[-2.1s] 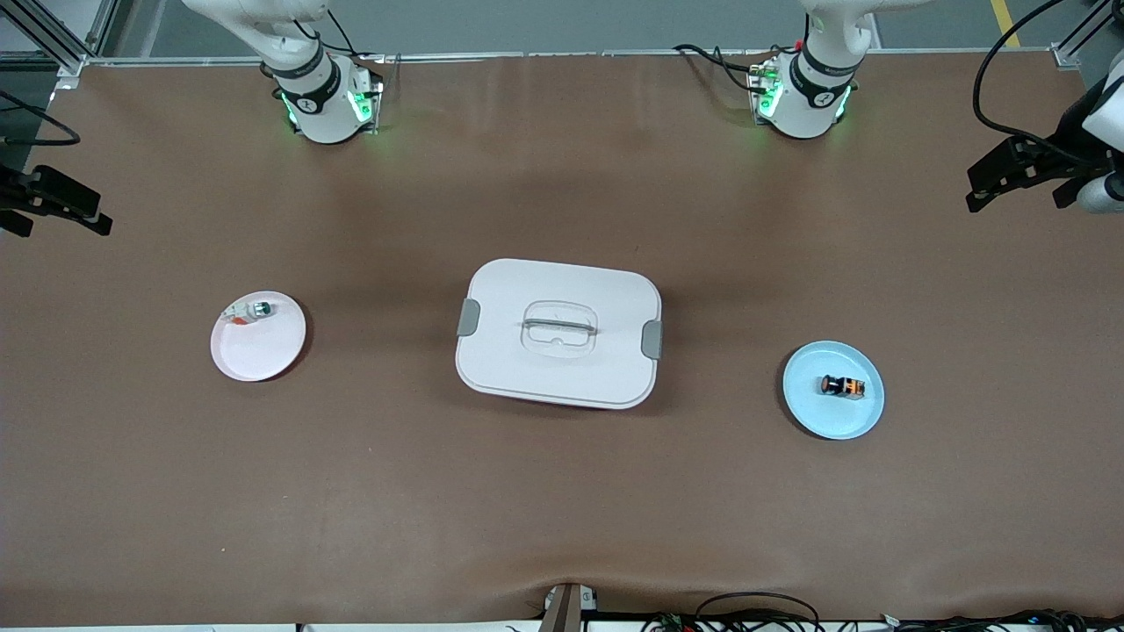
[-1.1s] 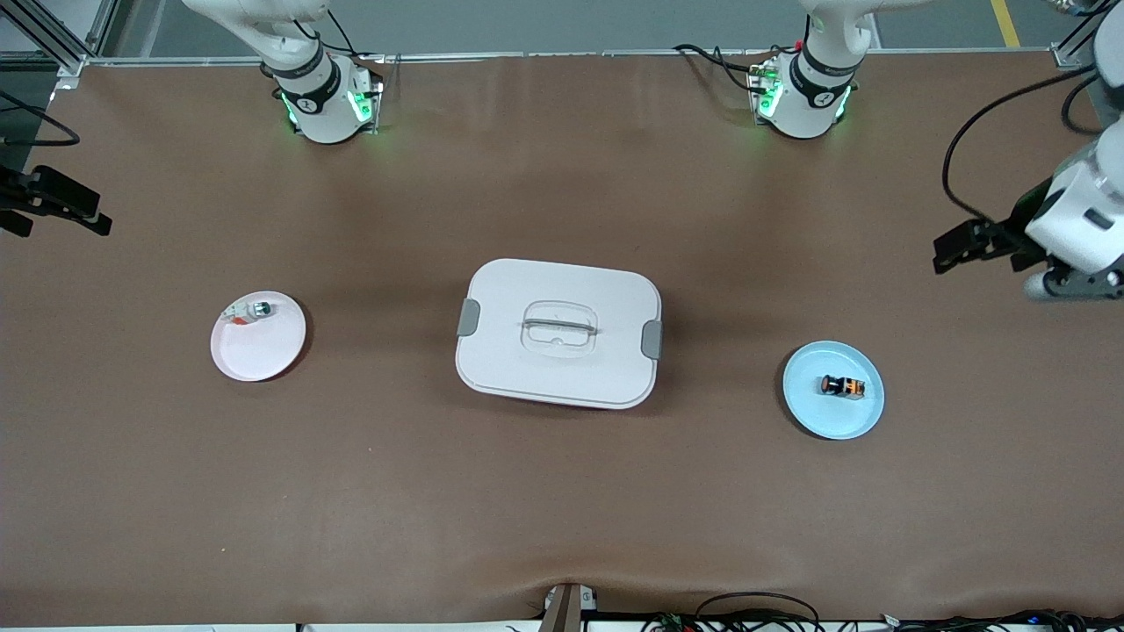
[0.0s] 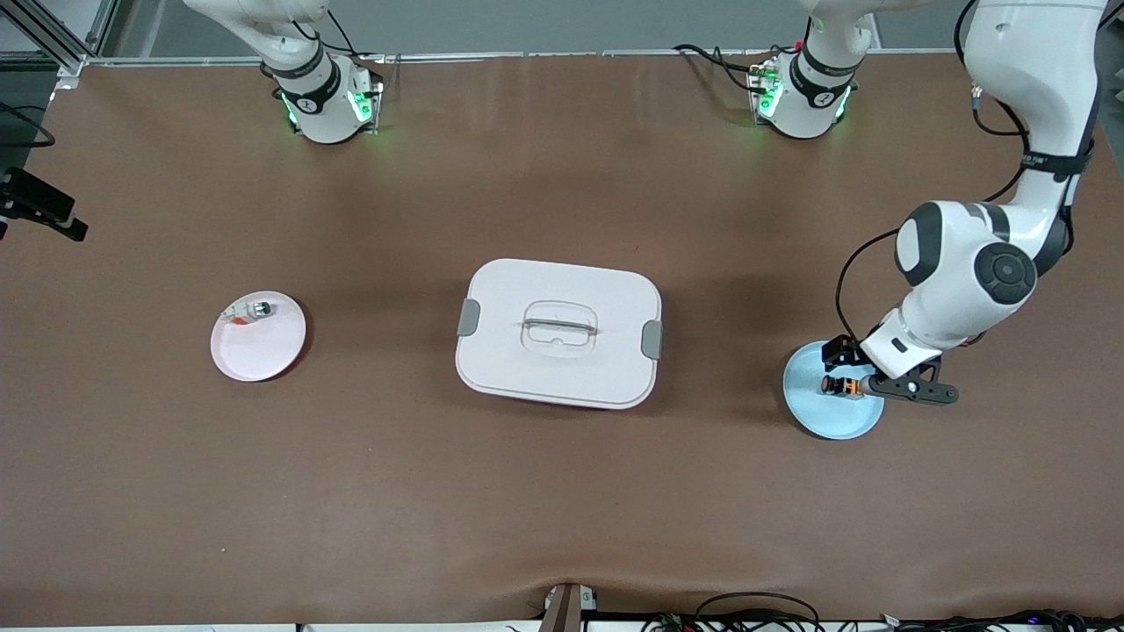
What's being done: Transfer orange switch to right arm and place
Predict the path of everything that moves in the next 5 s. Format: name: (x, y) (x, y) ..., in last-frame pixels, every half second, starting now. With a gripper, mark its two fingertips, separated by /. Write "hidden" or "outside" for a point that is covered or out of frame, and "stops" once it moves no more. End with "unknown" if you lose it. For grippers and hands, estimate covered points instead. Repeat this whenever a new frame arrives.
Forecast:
orange and black switch: (843, 386) (843, 386) (843, 386) (843, 386) (842, 386) (820, 374) (790, 358) (684, 333) (569, 302) (496, 278) (481, 268)
robot's left gripper: (830, 367)/(881, 375) (823, 375)/(871, 383) (824, 382)/(871, 388) (819, 382)/(861, 388) (823, 385)/(857, 390) (829, 383)/(866, 387) (778, 362)/(817, 359) (667, 340)/(702, 323) (545, 310)/(570, 279) (478, 291)/(493, 256) (465, 278)/(475, 240)
robot's right gripper: (6, 233)/(82, 234) outside/(74, 238) (19, 257)/(89, 261) (48, 280)/(113, 284) (58, 286)/(120, 290) (68, 292)/(129, 296) (73, 292)/(133, 296) (120, 295)/(171, 295) (208, 305)/(247, 302) (263, 275)/(287, 269) (346, 255)/(377, 238)

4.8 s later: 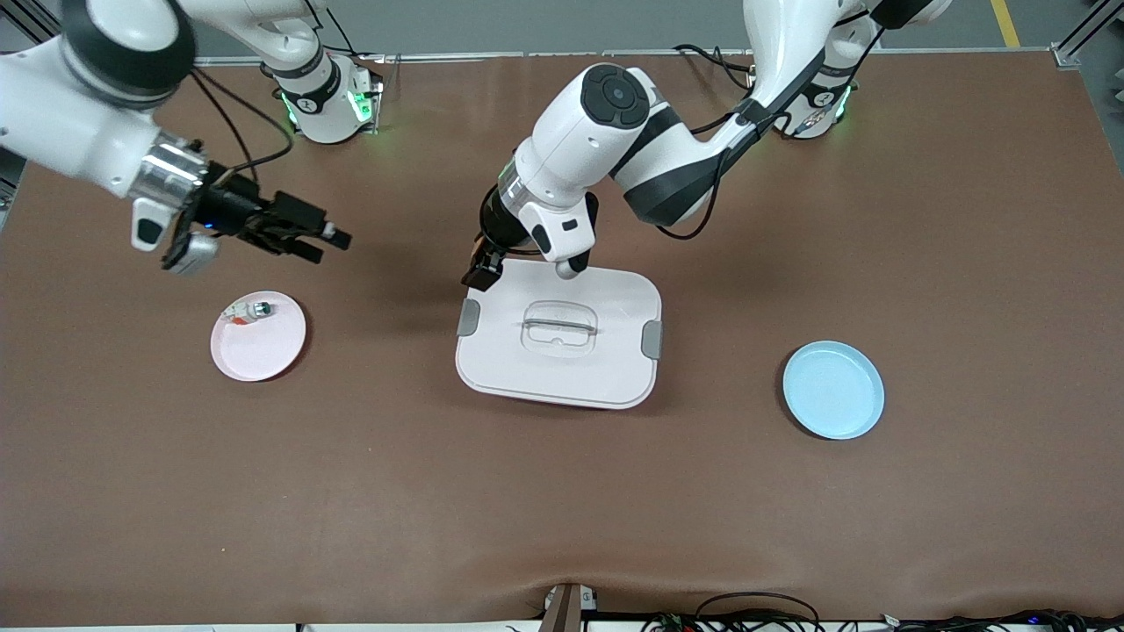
orange and black switch: (481, 270) (481, 263) (481, 263) (482, 264) (484, 266) (485, 268) (488, 270) (488, 270) (487, 270) (490, 280) (462, 295)
robot's left gripper: (468, 282)/(479, 246) (466, 271)/(477, 234) (467, 271)/(478, 234) (468, 272)/(478, 235) (470, 274)/(481, 237) (471, 274)/(481, 236) (474, 277)/(484, 239) (475, 278)/(485, 240) (470, 277)/(483, 228) (493, 284)/(506, 231) (577, 311)/(598, 257)
robot's right gripper: (322, 258)/(348, 246) (378, 252)/(410, 232) (417, 250)/(448, 228) (453, 257)/(484, 235) (466, 258)/(498, 237) (465, 259)/(497, 236) (477, 257)/(500, 241) (487, 252)/(501, 242) (488, 254)/(502, 245) (490, 266)/(505, 254) (458, 288)/(474, 273)

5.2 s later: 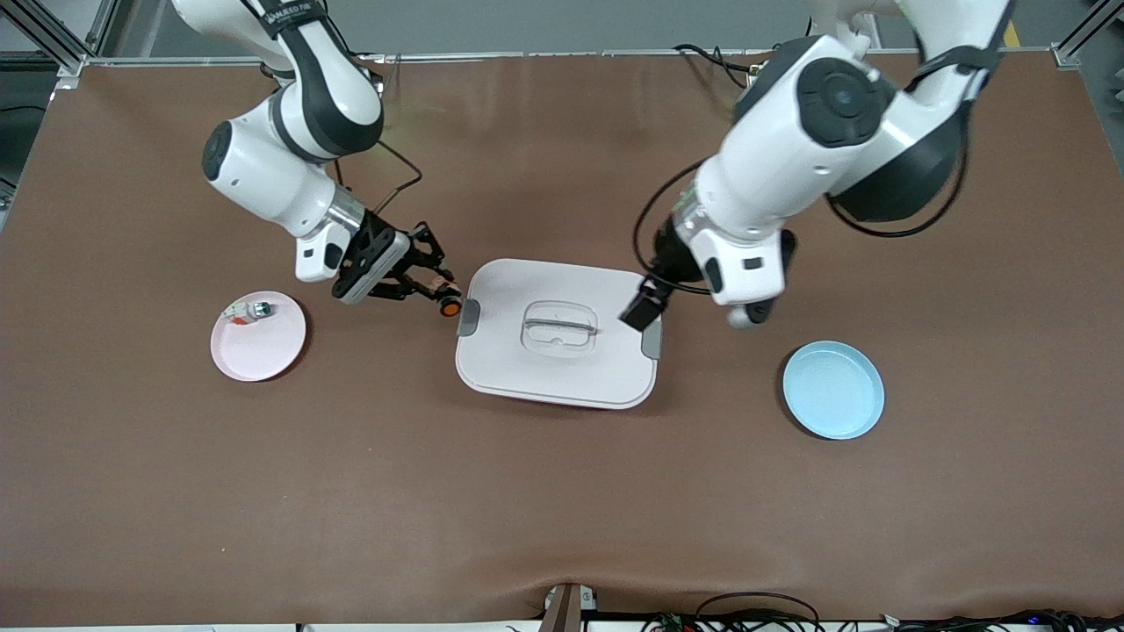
orange and black switch: (446, 302) (379, 305) (313, 308) (256, 313) (251, 327) (248, 339) (252, 341) stops
robot's left gripper: (627, 320)/(655, 269) (801, 340)/(847, 299) (917, 311)/(980, 281) (952, 284)/(1025, 261) (979, 244)/(1056, 232) (971, 237)/(1048, 227) stops
robot's right gripper: (432, 295)/(449, 279) (339, 302)/(352, 283) (259, 315)/(265, 294) (237, 325)/(240, 305) (233, 343)/(237, 323) (230, 347)/(234, 327) (236, 349)/(240, 330) (242, 351)/(245, 332) (239, 361)/(245, 332) (223, 364)/(237, 318) (207, 351)/(232, 307)

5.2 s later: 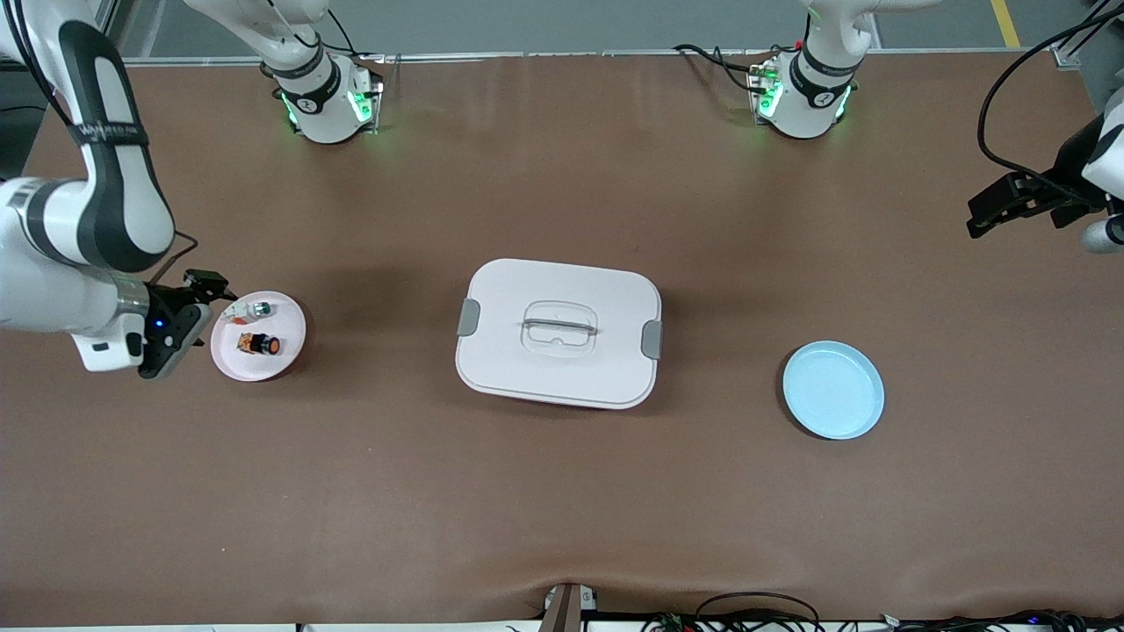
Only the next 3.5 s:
robot's right gripper: (199, 340)/(230, 298) (172, 295)/(215, 263) (149, 248)/(202, 232) (134, 251)/(197, 239) (57, 239)/(130, 231) (47, 239)/(118, 234) (38, 236)/(109, 239) (44, 223)/(114, 226)

